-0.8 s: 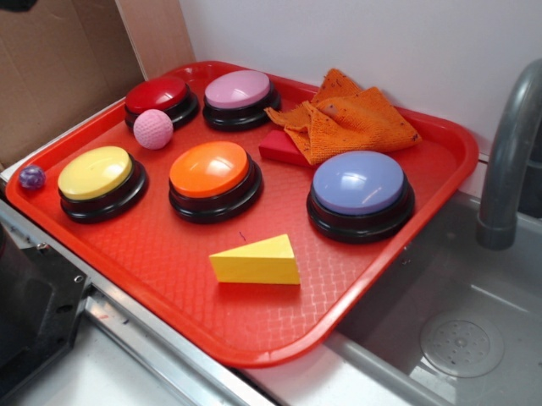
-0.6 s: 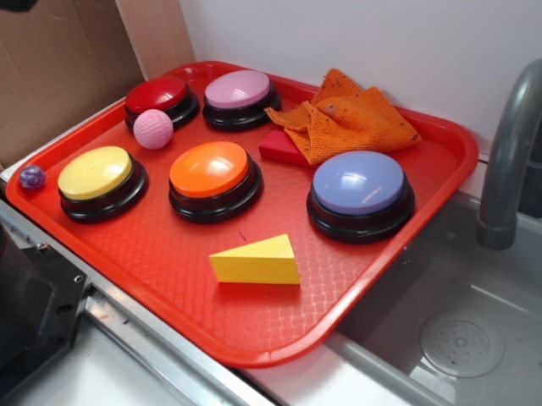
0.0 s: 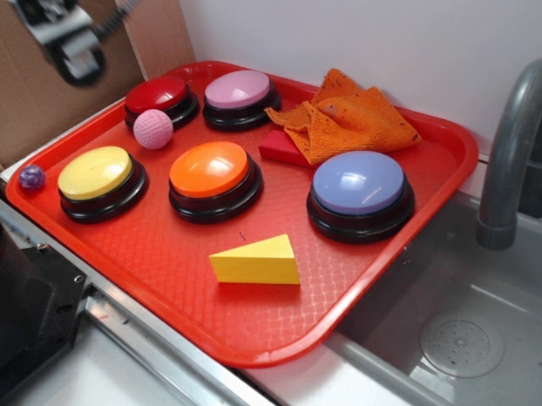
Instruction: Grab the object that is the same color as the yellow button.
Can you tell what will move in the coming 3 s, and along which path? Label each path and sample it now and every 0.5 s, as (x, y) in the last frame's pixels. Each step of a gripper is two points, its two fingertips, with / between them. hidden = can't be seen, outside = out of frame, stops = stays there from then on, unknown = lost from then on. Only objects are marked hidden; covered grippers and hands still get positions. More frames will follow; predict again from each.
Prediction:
yellow wedge block: (259, 262) (259, 262) (259, 262) (259, 262) (252, 222) (229, 157) (185, 82)
robot's right gripper: (67, 40)/(94, 69) (183, 137)/(203, 185) (231, 218)/(245, 275) (250, 260)/(252, 307) (254, 265)/(256, 291) (222, 159)/(234, 179) (148, 84)/(164, 95)

